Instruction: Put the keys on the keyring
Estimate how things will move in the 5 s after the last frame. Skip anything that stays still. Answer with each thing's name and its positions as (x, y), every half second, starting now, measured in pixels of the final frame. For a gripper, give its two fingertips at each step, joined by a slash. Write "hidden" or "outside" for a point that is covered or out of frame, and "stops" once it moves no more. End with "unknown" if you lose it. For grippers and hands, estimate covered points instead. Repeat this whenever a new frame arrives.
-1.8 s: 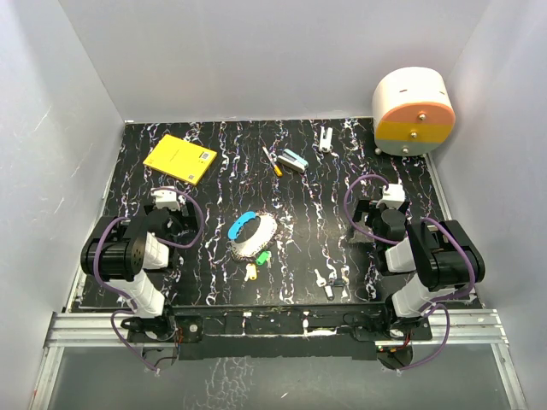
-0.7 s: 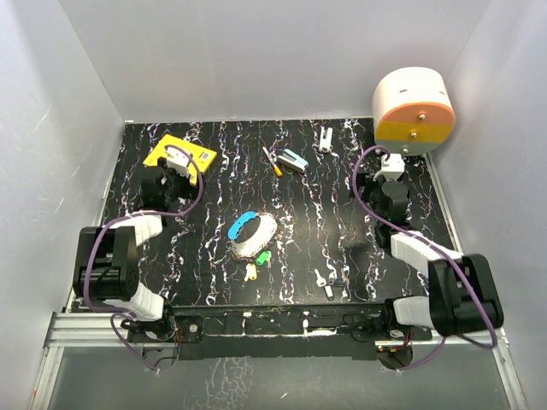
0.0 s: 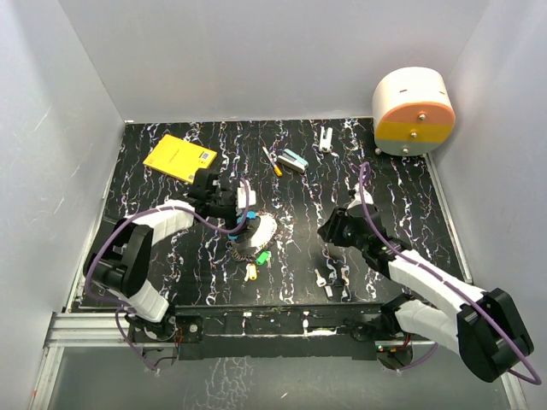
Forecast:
robot's left gripper: (256, 209)/(257, 230) (259, 216)/(262, 240) (259, 218)/(263, 243) (261, 212)/(269, 235) (258, 229)/(261, 252) (261, 226)/(263, 250) (263, 226)/(265, 249) (264, 211)/(269, 234) (258, 200)/(265, 223) (256, 207)/(261, 228) (259, 211)/(263, 232)
robot's right gripper: (319, 230)/(328, 231) (303, 238)/(312, 238) (293, 239)/(303, 239) (295, 238)/(304, 238) (287, 249)/(297, 248) (278, 250)/(288, 248) (280, 246)/(290, 245) (282, 248)/(291, 246) (282, 246)/(291, 245) stops

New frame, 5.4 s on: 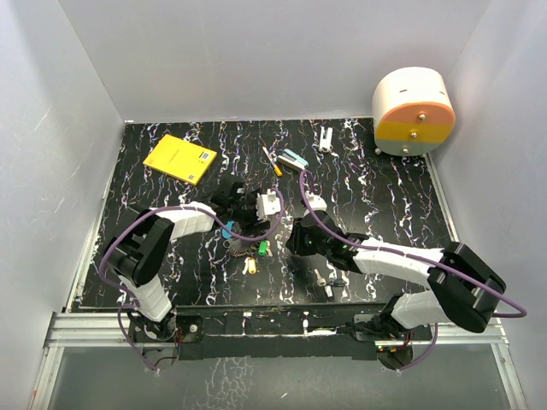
metal keyring with blue handle: (246, 231) (246, 231) (246, 231) (246, 231) (246, 231) (245, 235) (249, 241) (253, 249) stops
key with yellow tag: (250, 266) (250, 266) (250, 266) (250, 266) (250, 266) (253, 266) (264, 270) (277, 274) (281, 270) (284, 264) hidden
robot's left gripper: (263, 209)/(266, 229) (260, 211)/(263, 228) (241, 195)/(247, 212) (230, 199)/(237, 217) (228, 200)/(236, 218) (228, 200)/(236, 217) (230, 197)/(238, 215) (245, 185)/(249, 208) (252, 209)/(246, 237) (255, 216)/(248, 242) (256, 225)/(249, 248)
robot's right gripper: (287, 243)/(293, 243) (288, 244)/(293, 243) (269, 230)/(274, 229) (267, 230)/(274, 230) (266, 227)/(272, 227) (266, 224)/(268, 224) (265, 222)/(267, 223) (264, 229)/(265, 229) (258, 233)/(259, 233) (255, 234)/(256, 234) (254, 233)/(255, 233)

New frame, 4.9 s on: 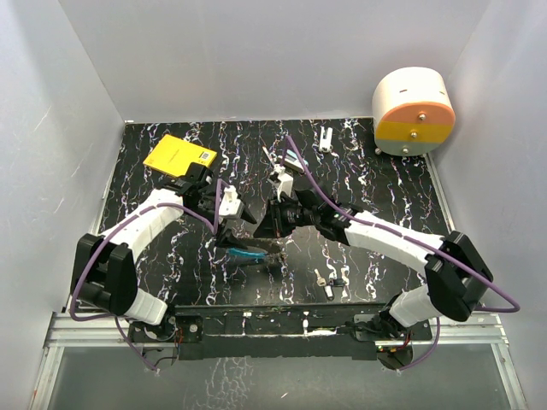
robot's left gripper: (256, 224)/(249, 248) (257, 232)/(252, 246) (257, 220)/(250, 245) (256, 234)/(248, 251) (253, 235)/(247, 248) (251, 228)/(245, 243) (259, 230)/(246, 255) (255, 243)/(249, 253) (243, 244)/(242, 246) (268, 222)/(255, 253) (270, 228)/(265, 244)

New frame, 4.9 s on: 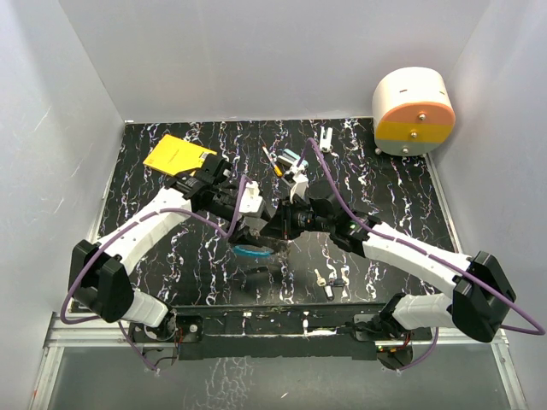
key with yellow tag: hidden hidden hidden hidden (296, 253) (282, 259) (287, 253) hidden hidden hidden hidden
robot's left gripper: (271, 223)/(263, 246) (270, 231)/(266, 242) (268, 232)/(266, 241) (267, 233)/(265, 239) (267, 234)/(266, 240) (268, 233)/(266, 238) (265, 230)/(264, 235) (261, 222)/(261, 227) (261, 224)/(260, 229) (261, 228)/(260, 233) (261, 229)/(261, 234)
robot's right gripper: (261, 231)/(262, 231) (262, 228)/(263, 228) (262, 227)/(264, 226) (263, 226)/(264, 225) (264, 226)/(265, 225) (264, 222)/(267, 221) (271, 218)/(275, 216) (302, 220)/(316, 221) (322, 248)/(331, 251) (333, 270)/(343, 274) (342, 277)/(350, 281)

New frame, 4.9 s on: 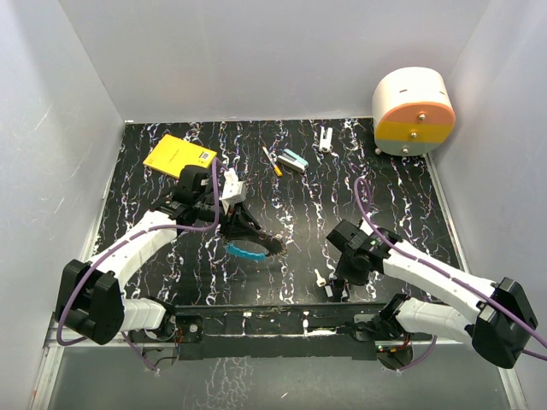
key with black tag: (340, 280) (340, 280) (340, 280) (340, 280) (321, 269) (321, 270) (321, 270) (321, 271) (320, 268) (309, 251) (297, 234)
robot's right gripper: (341, 277)/(349, 281) (346, 281)/(354, 284) (344, 281)/(350, 283) (345, 280)/(347, 280) (325, 254)/(327, 255) (323, 259)/(331, 262) (323, 267)/(332, 270) (323, 272)/(329, 273) (326, 268)/(328, 269) (313, 247)/(315, 248) (303, 229)/(304, 230)

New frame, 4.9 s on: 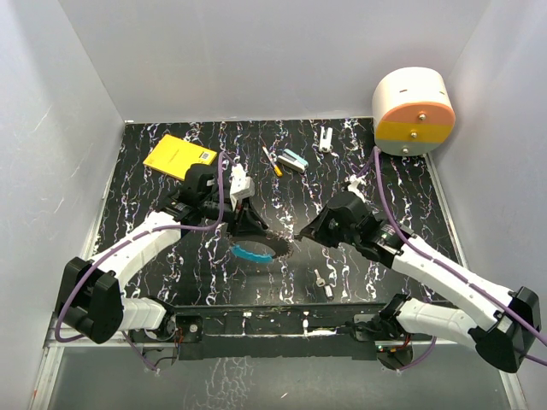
metal keyring with blue handle: (261, 247) (264, 243) (264, 236) (265, 232) stops
key with black tag: (297, 237) (291, 212) (284, 215) stops
robot's left gripper: (268, 229)/(268, 234) (272, 226)/(272, 230) (272, 218)/(273, 222) (273, 216)/(274, 221) stops
robot's right gripper: (303, 231)/(304, 232) (297, 206)/(298, 207) (281, 210)/(283, 211) (281, 211)/(282, 212) (277, 212)/(278, 213) (278, 209)/(280, 211) (278, 208)/(280, 209) (280, 211)/(281, 212) stops

